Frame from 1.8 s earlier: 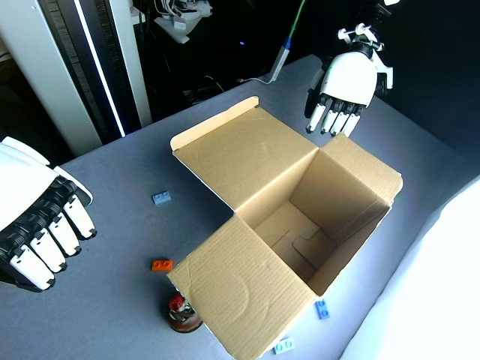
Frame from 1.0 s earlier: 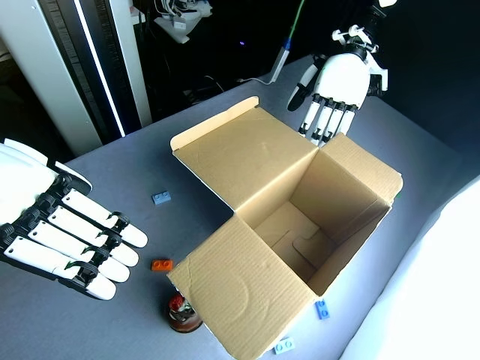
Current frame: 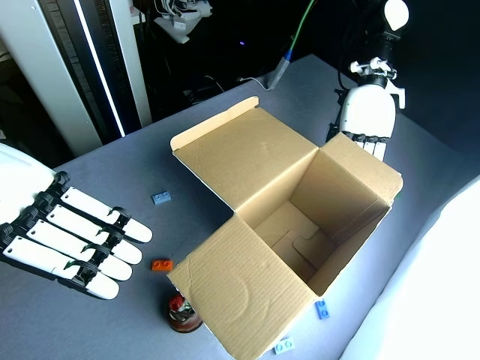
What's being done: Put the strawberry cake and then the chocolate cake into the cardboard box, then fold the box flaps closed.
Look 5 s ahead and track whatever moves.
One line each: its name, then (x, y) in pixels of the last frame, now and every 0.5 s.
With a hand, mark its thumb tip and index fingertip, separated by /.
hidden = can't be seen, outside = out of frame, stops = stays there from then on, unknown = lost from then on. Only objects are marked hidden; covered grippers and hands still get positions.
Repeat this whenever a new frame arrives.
cream cake with red stripes: hidden hidden hidden hidden hidden hidden hidden (391, 142) (402, 139) (410, 134) (412, 130)
right robot hand: (329, 146)/(337, 169) (328, 156)/(337, 180) (328, 159)/(337, 181) (328, 162)/(336, 182) (326, 163)/(333, 180) (332, 160)/(339, 175) (349, 152)/(359, 169) (366, 148)/(380, 166) (382, 146)/(395, 161) (388, 144)/(400, 158) (386, 142)/(400, 155)

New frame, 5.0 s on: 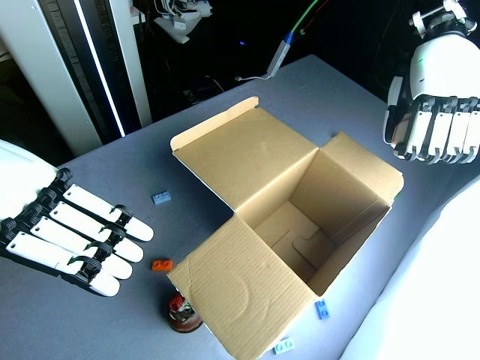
cream cake with red stripes: (412, 130) (384, 135) (356, 141) (333, 156) (316, 188) (304, 229) (297, 252) stops
left robot hand: (61, 199)/(152, 236) (61, 199)/(151, 237) (60, 199)/(151, 238) (62, 199)/(152, 236) (69, 202)/(157, 238) (77, 227)/(156, 266) (84, 254)/(152, 306) (104, 276)/(162, 343) (138, 282)/(190, 346) (156, 285)/(199, 340) (173, 288)/(208, 333)
right robot hand: (386, 142)/(400, 155) (359, 144)/(362, 162) (333, 145)/(324, 169) (310, 157)/(294, 184) (297, 176)/(281, 210) (301, 166)/(292, 230) (316, 151)/(322, 232) (342, 126)/(366, 198) (345, 108)/(374, 167) (332, 104)/(357, 156) (318, 101)/(340, 146)

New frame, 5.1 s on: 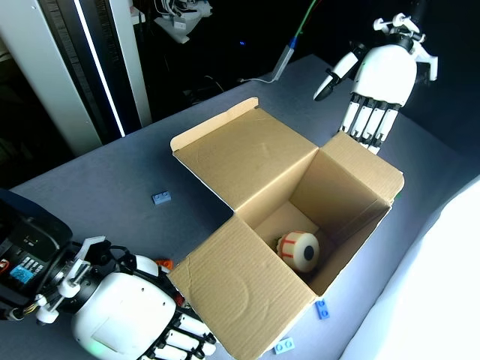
chocolate cake with red berry: (185, 313) (183, 310) (176, 309) (171, 309) hidden hidden hidden hidden hidden hidden hidden
left robot hand: (177, 289)/(210, 332) (176, 291)/(205, 323) (172, 290)/(200, 320) (182, 281)/(213, 309) (213, 263)/(253, 285) (244, 244)/(294, 260) (287, 185)/(328, 184) (306, 190)/(343, 186) (309, 197)/(345, 195) (304, 165)/(397, 173) (251, 156)/(375, 181)
right robot hand: (315, 100)/(337, 144) (307, 109)/(328, 151) (305, 111)/(328, 151) (303, 111)/(327, 150) (300, 110)/(321, 150) (297, 109)/(316, 151) (297, 110)/(318, 151) (301, 113)/(323, 153) (301, 114)/(325, 153) (301, 114)/(325, 153) (314, 115)/(348, 144)

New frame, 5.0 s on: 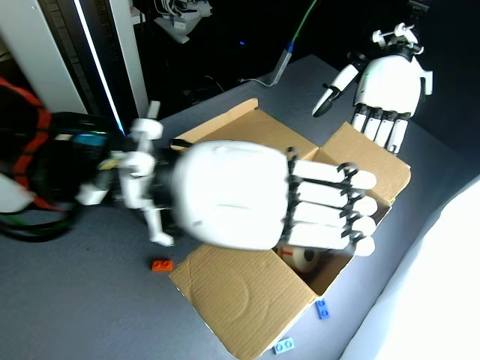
cardboard box with flaps: (283, 221) (281, 222) (279, 223) (277, 224) (276, 224) (280, 215) (287, 209) stops
left robot hand: (251, 156)/(375, 181) (221, 186)/(316, 227) (192, 216)/(257, 273) (162, 245)/(198, 319) (180, 236)/(216, 302) (199, 206)/(247, 273) (222, 169)/(284, 233) (236, 164)/(289, 213) (239, 166)/(291, 211) (193, 197)/(239, 277) (152, 226)/(190, 340)
right robot hand: (314, 115)/(348, 144) (309, 118)/(338, 156) (303, 121)/(329, 167) (297, 123)/(319, 179) (292, 127)/(311, 182) (301, 126)/(325, 181) (337, 124)/(377, 177) (333, 121)/(361, 173) (305, 114)/(323, 154) (281, 102)/(292, 141) (262, 91)/(265, 129)

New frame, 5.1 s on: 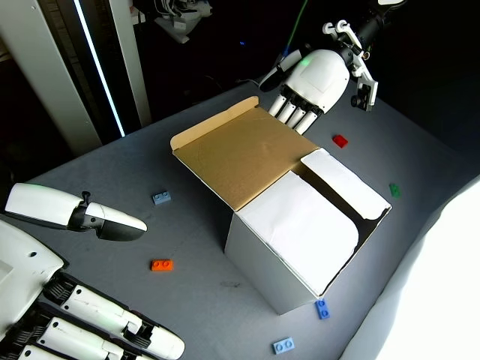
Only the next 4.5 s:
cardboard box with flaps: (286, 208) (296, 207) (311, 221) (309, 227) stops
left robot hand: (146, 229)/(183, 350) (154, 225)/(194, 333) (155, 223)/(197, 330) (159, 219)/(200, 327) (159, 218)/(202, 326) (157, 219)/(197, 327) (158, 218)/(199, 325) (154, 227)/(167, 304) (147, 246)/(145, 285) (151, 233)/(154, 271)
right robot hand: (261, 90)/(264, 128) (266, 79)/(272, 122) (278, 91)/(289, 146) (294, 122)/(320, 179) (293, 131)/(319, 189) (295, 130)/(319, 187) (332, 126)/(368, 180) (337, 118)/(361, 155) (319, 110)/(326, 127) (325, 103)/(321, 121)

